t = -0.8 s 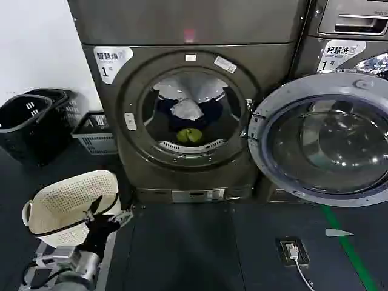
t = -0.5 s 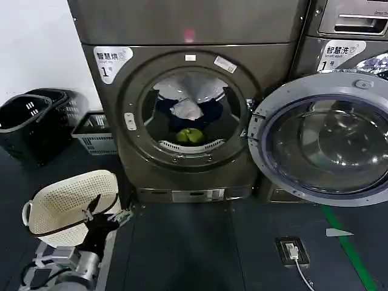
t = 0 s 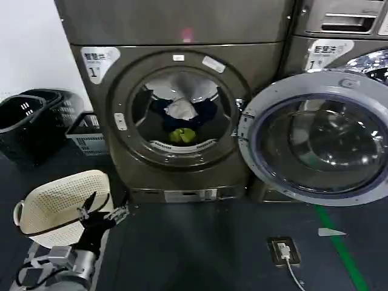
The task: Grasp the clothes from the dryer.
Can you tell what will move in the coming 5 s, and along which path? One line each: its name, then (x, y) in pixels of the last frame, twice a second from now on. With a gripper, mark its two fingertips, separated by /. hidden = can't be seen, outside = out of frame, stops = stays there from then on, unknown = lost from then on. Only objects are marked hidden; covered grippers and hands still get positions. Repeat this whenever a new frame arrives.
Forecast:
yellow-green cloth: (182, 135) (173, 133) (163, 132) (158, 132) (157, 138) (155, 145) (154, 153) (154, 159) stops
black two-finger gripper: (96, 192)/(128, 192) (93, 191)/(125, 191) (93, 191)/(125, 190) (93, 191)/(126, 190) (94, 191)/(126, 190) (95, 190)/(126, 190) (95, 190)/(127, 190) (96, 184)/(128, 185) (102, 161)/(134, 163) (119, 133)/(148, 132) (135, 126)/(160, 127)

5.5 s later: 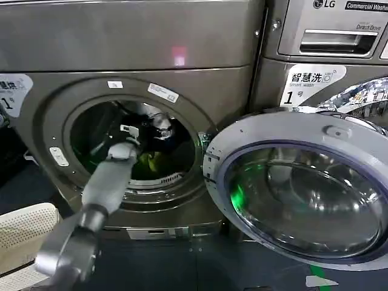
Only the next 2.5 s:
yellow-green cloth: (153, 162) (153, 162) (153, 162) (156, 161) (166, 144) (156, 131)
black two-finger gripper: (150, 120)/(172, 123) (151, 137)/(166, 147) (152, 151)/(161, 165) (156, 153)/(161, 160) (160, 141)/(164, 144) (148, 131)/(152, 132)

